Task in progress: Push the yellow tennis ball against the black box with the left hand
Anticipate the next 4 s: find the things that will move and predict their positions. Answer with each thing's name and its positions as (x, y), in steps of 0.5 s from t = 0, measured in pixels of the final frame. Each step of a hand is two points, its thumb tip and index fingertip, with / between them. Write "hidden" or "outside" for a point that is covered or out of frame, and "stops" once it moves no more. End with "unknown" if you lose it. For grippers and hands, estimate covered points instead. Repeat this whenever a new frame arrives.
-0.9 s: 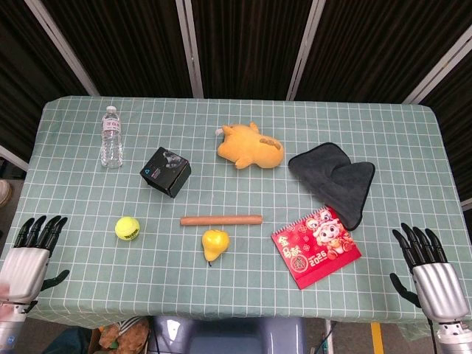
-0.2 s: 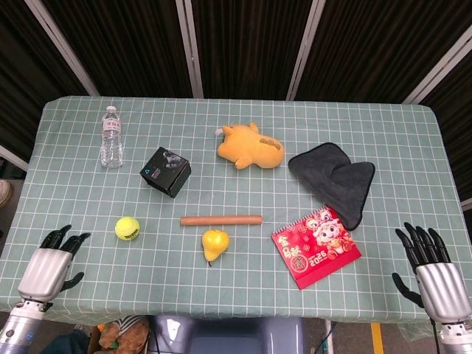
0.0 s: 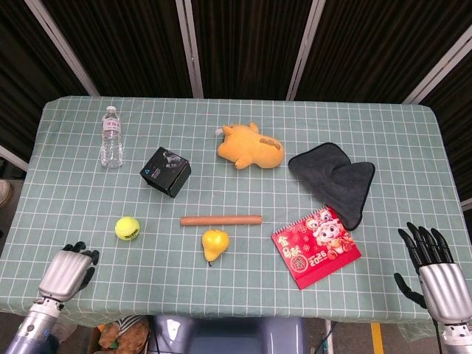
yellow tennis ball: (127, 228) (127, 228) (134, 222) (139, 214) (149, 206) (158, 197) (161, 187) hidden hidden
left robot hand: (93, 268)/(97, 257) (113, 267)/(119, 254) (126, 258)/(132, 246) (131, 248)/(138, 234) (138, 236)/(145, 222) (144, 228)/(152, 212) (149, 219)/(159, 196) (148, 215)/(159, 189) (140, 231)/(156, 196)
right robot hand: (396, 274)/(400, 230) (400, 271)/(404, 226) (403, 268)/(409, 223) (405, 266)/(413, 221) (407, 264)/(415, 219) (408, 263)/(416, 218) (406, 262)/(414, 217) (406, 263)/(413, 218) (405, 265)/(411, 221)

